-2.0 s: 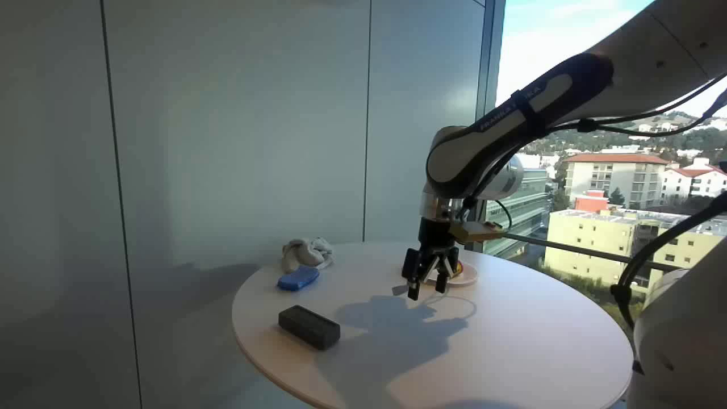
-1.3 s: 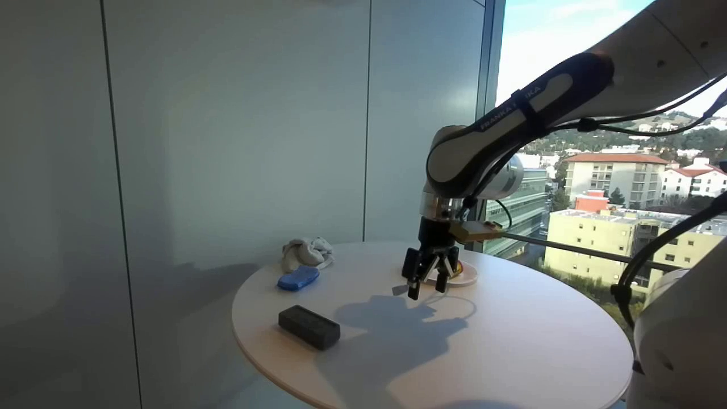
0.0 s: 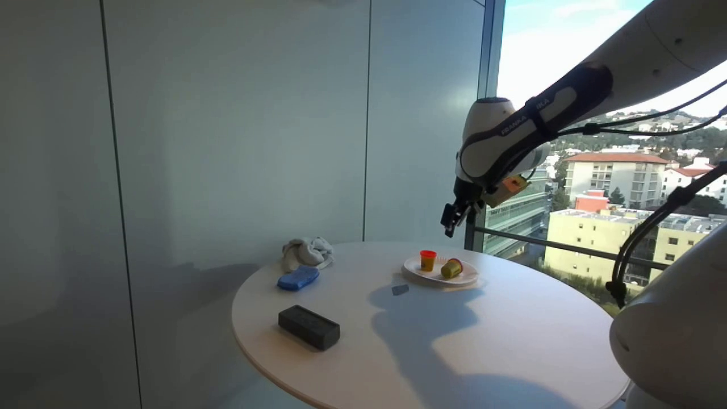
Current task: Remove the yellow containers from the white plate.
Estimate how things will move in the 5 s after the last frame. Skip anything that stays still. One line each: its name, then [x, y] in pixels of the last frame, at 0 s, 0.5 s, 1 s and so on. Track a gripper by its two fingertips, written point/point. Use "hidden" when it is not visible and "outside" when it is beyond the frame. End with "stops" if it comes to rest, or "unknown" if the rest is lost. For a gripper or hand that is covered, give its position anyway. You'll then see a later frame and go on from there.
yellow container with red lid: [427, 261] [427, 261] [427, 261] [427, 261] [428, 261] [429, 260] [429, 253] [429, 239] [415, 239] [394, 256] [378, 272]
gripper: [469, 224]/[450, 236] [451, 241]/[436, 253] [447, 244]/[434, 256] [438, 249]/[428, 259] [432, 256]/[423, 266] [430, 264]/[426, 270] [433, 261]/[430, 267] [438, 241]/[436, 246] [414, 242]/[416, 248] [396, 262]/[401, 268] [373, 276]/[382, 282]

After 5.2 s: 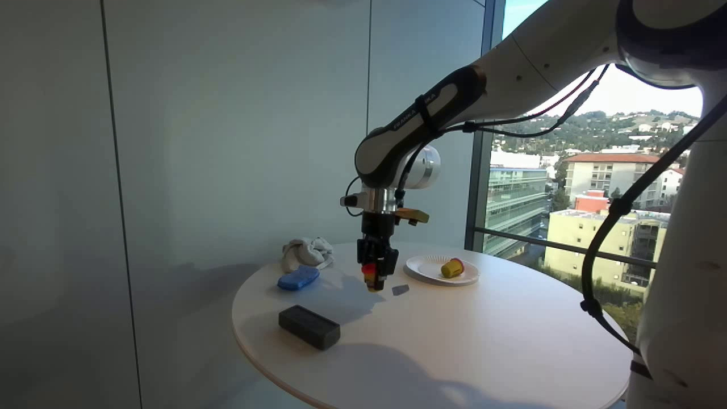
yellow container with red lid: [373, 277] [357, 285] [351, 287] stops
gripper: [369, 282]/[379, 288] [352, 290]/[362, 296] [346, 293]/[356, 300] [347, 271]/[362, 286] [396, 219]/[403, 235] [444, 223]/[442, 237] [445, 235]/[431, 245] [453, 240]/[431, 246] [472, 261]/[444, 267] [461, 256]/[430, 254] [465, 264]/[435, 261]

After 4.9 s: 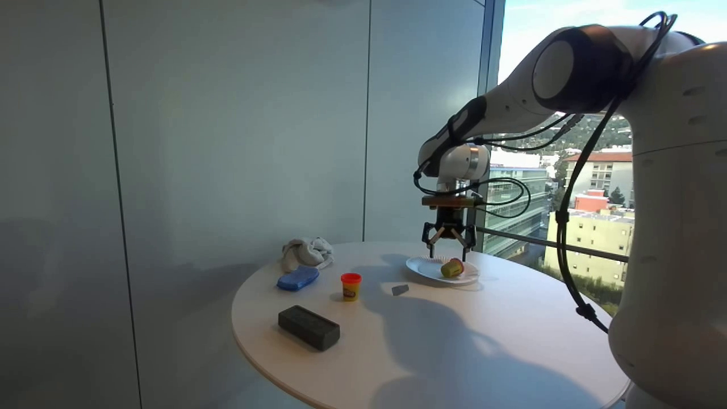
yellow container with purple lid: [452, 268] [452, 268] [452, 268] [451, 268] [449, 267] [459, 257] [459, 234] [443, 233] hidden hidden hidden
gripper: [464, 262]/[434, 259] [462, 268]/[436, 265] [465, 266]/[442, 261] [464, 275]/[444, 272] [459, 276]/[447, 274] [471, 264]/[459, 263] [470, 234]/[457, 235] [450, 231]/[436, 234] [441, 232]/[428, 232] [405, 244]/[391, 246] [398, 251]/[383, 252]

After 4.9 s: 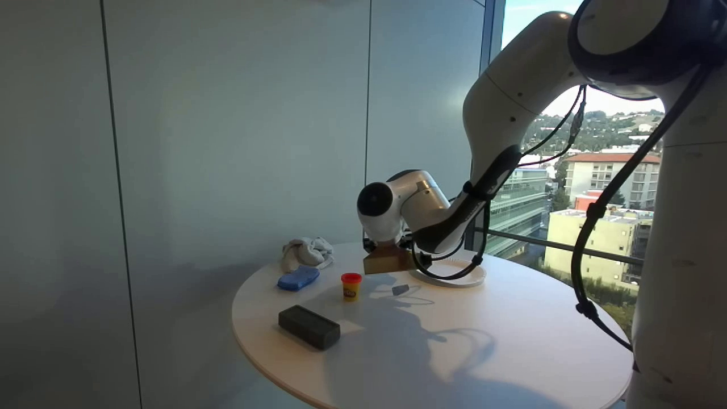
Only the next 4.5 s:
gripper: [397, 250]/[383, 252] [397, 245]/[382, 247] [390, 250]/[376, 250] [387, 260]/[374, 258] [387, 261]/[373, 259] [394, 254]/[380, 252] [403, 251]/[378, 248] [416, 245]/[391, 244] [428, 229]/[401, 234] [446, 231]/[418, 236]

